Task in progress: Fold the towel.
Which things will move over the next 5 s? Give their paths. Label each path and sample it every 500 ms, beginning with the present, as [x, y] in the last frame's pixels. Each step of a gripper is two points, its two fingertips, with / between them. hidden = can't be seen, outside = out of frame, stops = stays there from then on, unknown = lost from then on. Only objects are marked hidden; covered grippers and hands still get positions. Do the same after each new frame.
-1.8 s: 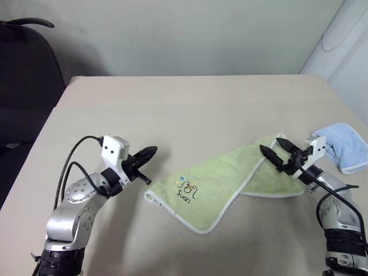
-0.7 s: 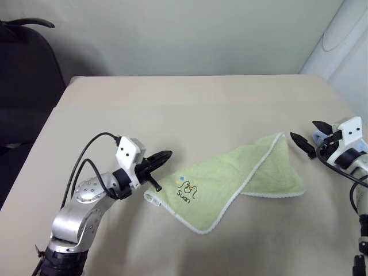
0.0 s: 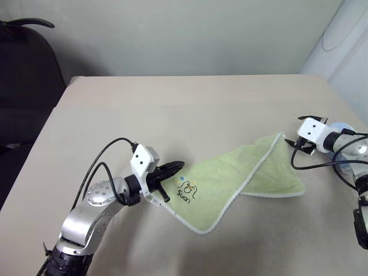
green towel: [228, 181] [228, 181] [228, 180] [229, 180] [229, 179] [229, 179] [229, 179] [230, 179] [230, 177] [226, 165] [223, 141]
left gripper: [184, 162]/[185, 164] [185, 163]/[186, 165] [186, 169]/[186, 174] [195, 188]/[193, 206] [205, 206]/[199, 238] [206, 220]/[203, 235] [205, 222]/[203, 232] [204, 219]/[200, 236] [201, 212]/[200, 217] [185, 149]/[186, 152] [161, 94]/[162, 96]
right gripper: [285, 139]/[298, 118] [280, 138]/[286, 125] [278, 136]/[279, 134] [282, 135]/[282, 133] [285, 135]/[285, 132] [287, 134]/[287, 132] [287, 133]/[287, 131] [287, 134]/[287, 132] [287, 134]/[287, 132] [294, 130]/[294, 128] [303, 124]/[303, 122]

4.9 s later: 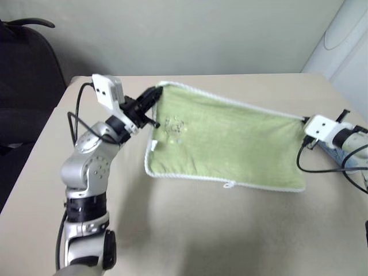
green towel: [223, 140] [225, 146] [226, 152] [217, 147] [209, 133] [211, 100] [212, 67] [223, 146] [210, 146] [205, 145] [205, 145]
left gripper: [161, 87]/[163, 89] [160, 121]/[161, 123] [158, 156]/[160, 158] [149, 150]/[149, 152] [138, 125]/[139, 127] [133, 84]/[135, 86] [129, 43]/[131, 46] [147, 153]/[148, 155] [141, 153]/[143, 154] [135, 153]/[143, 155] [117, 152]/[136, 154]
right gripper: [302, 121]/[303, 118] [305, 137]/[305, 134] [307, 153]/[308, 150] [290, 136]/[291, 133] [275, 110]/[276, 108] [298, 79]/[299, 76] [321, 47]/[321, 44] [296, 151]/[297, 148] [276, 116]/[276, 113] [257, 114]/[261, 105] [266, 110]/[282, 92]

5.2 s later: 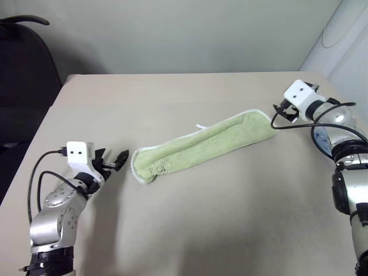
green towel: [204, 145] [204, 146] [200, 146] [200, 146] [222, 144] [232, 143] [219, 146] [219, 146] [219, 146] [223, 146] [228, 148]
left gripper: [105, 149]/[128, 150] [115, 126]/[139, 136] [151, 141]/[169, 159] [152, 146]/[171, 163] [154, 146]/[172, 163] [159, 145]/[176, 163] [159, 148]/[177, 166] [155, 150]/[174, 162] [157, 166]/[173, 168] [173, 166]/[181, 163] [182, 163]/[187, 160]
right gripper: [274, 105]/[296, 84] [274, 126]/[271, 121] [267, 139]/[260, 125] [265, 134]/[261, 124] [290, 135]/[289, 131] [285, 110]/[283, 108] [241, 150]/[244, 145] [252, 135]/[261, 122] [245, 137]/[249, 132] [241, 129]/[242, 127] [243, 119]/[244, 118]

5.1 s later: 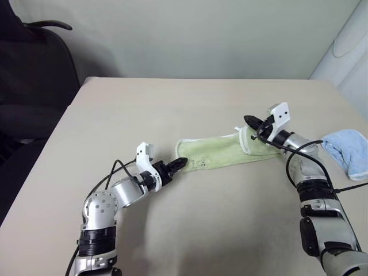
green towel: [229, 148] [228, 148] [206, 145] [210, 141] [225, 144] [228, 144] [231, 144] [231, 145] [231, 145] [239, 147] [244, 146]
left gripper: [183, 163]/[187, 159] [178, 168]/[180, 162] [153, 148]/[154, 146] [175, 122]/[177, 120] [244, 142]/[246, 140] [249, 127]/[255, 122] [217, 138]/[219, 136] [213, 144]/[214, 142] [199, 148]/[202, 145] [224, 148]/[229, 144] [233, 150]/[238, 146]
right gripper: [244, 118]/[245, 116] [243, 116]/[244, 114] [246, 119]/[247, 117] [253, 117]/[254, 115] [285, 116]/[287, 114] [283, 117]/[285, 116] [235, 132]/[236, 131] [238, 144]/[239, 142] [257, 122]/[258, 120] stops

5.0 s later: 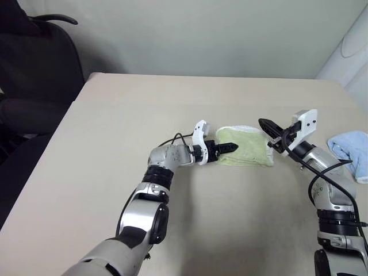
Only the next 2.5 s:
green towel: [244, 146] [243, 143] [166, 99] [104, 111] [88, 133] [81, 142]
left gripper: [233, 150]/[238, 146] [229, 145]/[231, 143] [158, 101]/[158, 98] [98, 121]/[97, 116] [81, 147]/[79, 141] [62, 164]/[60, 158]
right gripper: [258, 120]/[259, 118] [259, 119]/[260, 117] [260, 118]/[262, 116] [254, 117]/[255, 115] [246, 116]/[247, 115] [243, 118]/[244, 116]

